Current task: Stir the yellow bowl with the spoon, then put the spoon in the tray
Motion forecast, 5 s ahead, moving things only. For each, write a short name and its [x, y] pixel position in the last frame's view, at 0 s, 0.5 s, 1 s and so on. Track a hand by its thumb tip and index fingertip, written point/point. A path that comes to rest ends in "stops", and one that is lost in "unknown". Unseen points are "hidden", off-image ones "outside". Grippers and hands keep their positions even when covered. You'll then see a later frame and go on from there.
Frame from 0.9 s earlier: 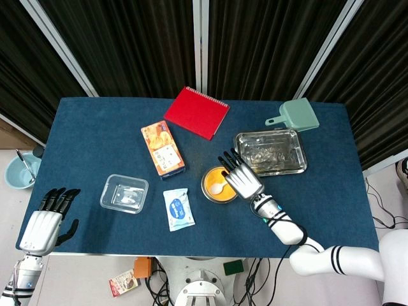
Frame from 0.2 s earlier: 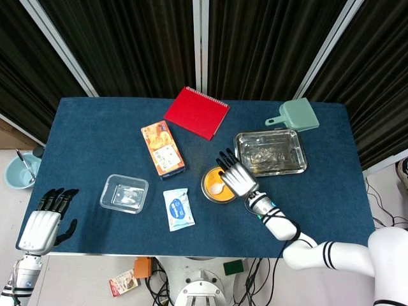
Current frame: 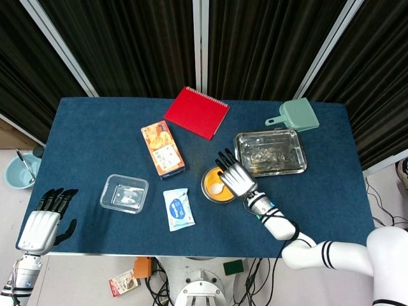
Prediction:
white plastic spoon: [223, 185] [224, 184] [229, 174] [231, 165] [224, 168] [225, 172] [232, 168] [231, 166] [223, 171] [225, 172] [233, 167]
right robot hand: [219, 173]/[216, 160] [218, 173]/[215, 161] [225, 170]/[218, 157] [230, 168]/[216, 154] [224, 172]/[209, 159] [225, 171]/[210, 159] [231, 168]/[216, 156] [230, 167]/[216, 155] [224, 173]/[210, 162] [225, 172]/[210, 161] [231, 167]/[217, 156]

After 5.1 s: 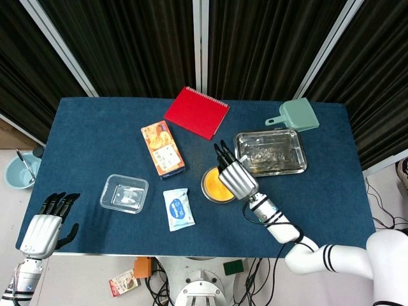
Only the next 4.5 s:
white plastic spoon: [235, 166] [224, 169] [222, 166] [219, 167] [219, 168] [224, 164] [244, 154] [262, 153] [263, 159] [263, 159]
right robot hand: [232, 166]/[219, 155] [225, 170]/[210, 160] [223, 166]/[208, 157] [220, 167]/[206, 157] [221, 168]/[208, 158] [225, 165]/[212, 153] [241, 154]/[231, 145] [260, 142]/[264, 133] [270, 149]/[273, 138] [305, 167]/[303, 145]

